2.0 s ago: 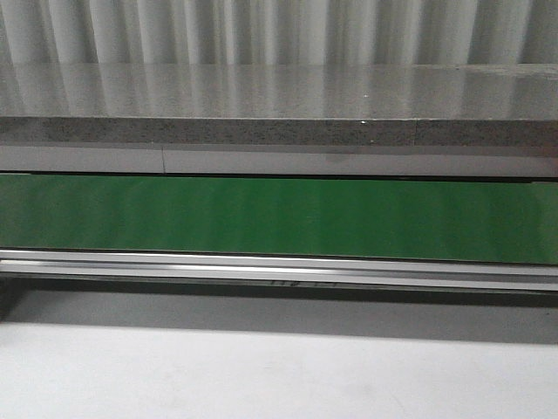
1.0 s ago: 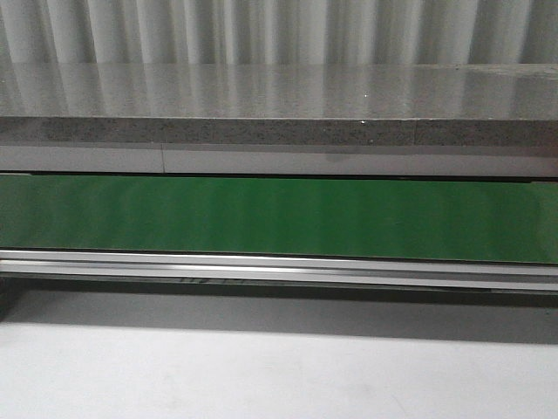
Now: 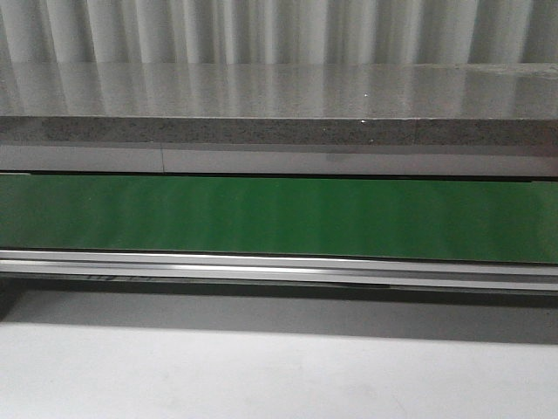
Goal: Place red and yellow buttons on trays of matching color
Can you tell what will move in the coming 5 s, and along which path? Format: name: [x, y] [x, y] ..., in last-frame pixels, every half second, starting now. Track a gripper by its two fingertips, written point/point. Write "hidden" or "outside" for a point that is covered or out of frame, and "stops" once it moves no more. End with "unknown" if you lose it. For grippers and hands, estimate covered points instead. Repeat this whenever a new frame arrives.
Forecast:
yellow mushroom button: hidden hidden hidden hidden hidden hidden [0, 181] [13, 181] [46, 182] [91, 182] [135, 183]

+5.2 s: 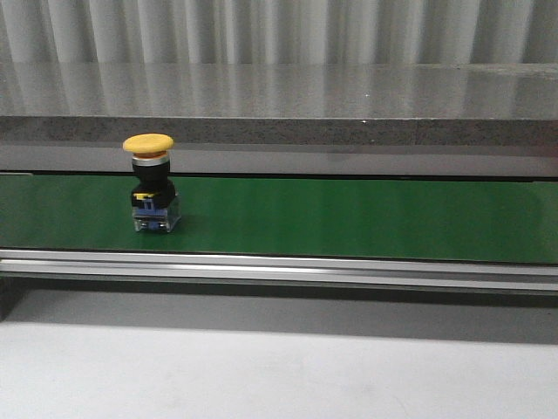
yellow mushroom button: [153, 183] [197, 184] [242, 185] [288, 186] [334, 187] [385, 188] [431, 189] [479, 190] [518, 189] [533, 162] hidden
red mushroom button: hidden hidden hidden hidden hidden [2, 180] [33, 181] [74, 182] [117, 183] [160, 183] [204, 184]
robot's right gripper: outside outside outside outside outside outside outside outside [501, 164]/outside [494, 164]/[531, 164] outside

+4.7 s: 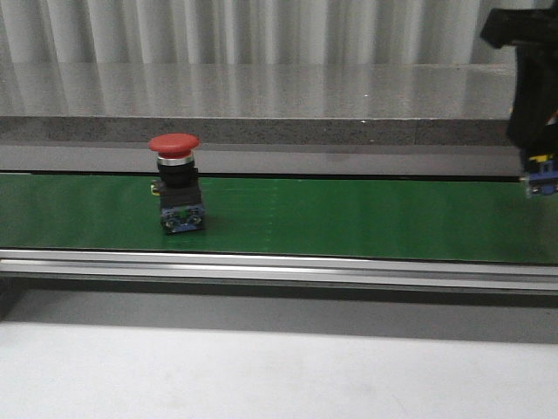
red mushroom button: [178, 183] [221, 185] [266, 186] [314, 187] [357, 188] [405, 188] [455, 189] [504, 190] [555, 191] [556, 154] hidden
robot's right gripper: [529, 131]/outside outside outside outside outside outside outside outside [555, 162]/outside outside outside

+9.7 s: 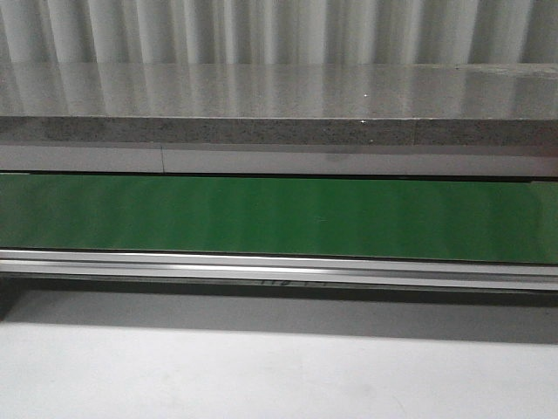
red mushroom button: hidden hidden hidden hidden hidden hidden hidden [39, 183] [78, 183] [123, 184] [168, 185]

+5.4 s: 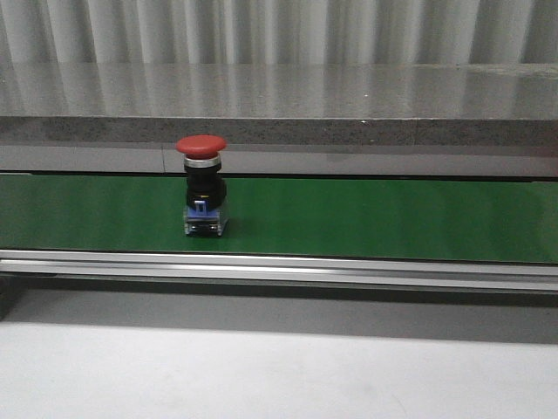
red mushroom button: [203, 186] [251, 187] [299, 188] [346, 189] [392, 190] [440, 191] [493, 191] [540, 192] [556, 192] hidden hidden
yellow mushroom button: hidden hidden hidden hidden [4, 181] [28, 182] [71, 182] [115, 183] [156, 184] [201, 185] [247, 186]
robot's right gripper: outside outside outside outside outside outside outside [508, 170]/outside outside outside outside

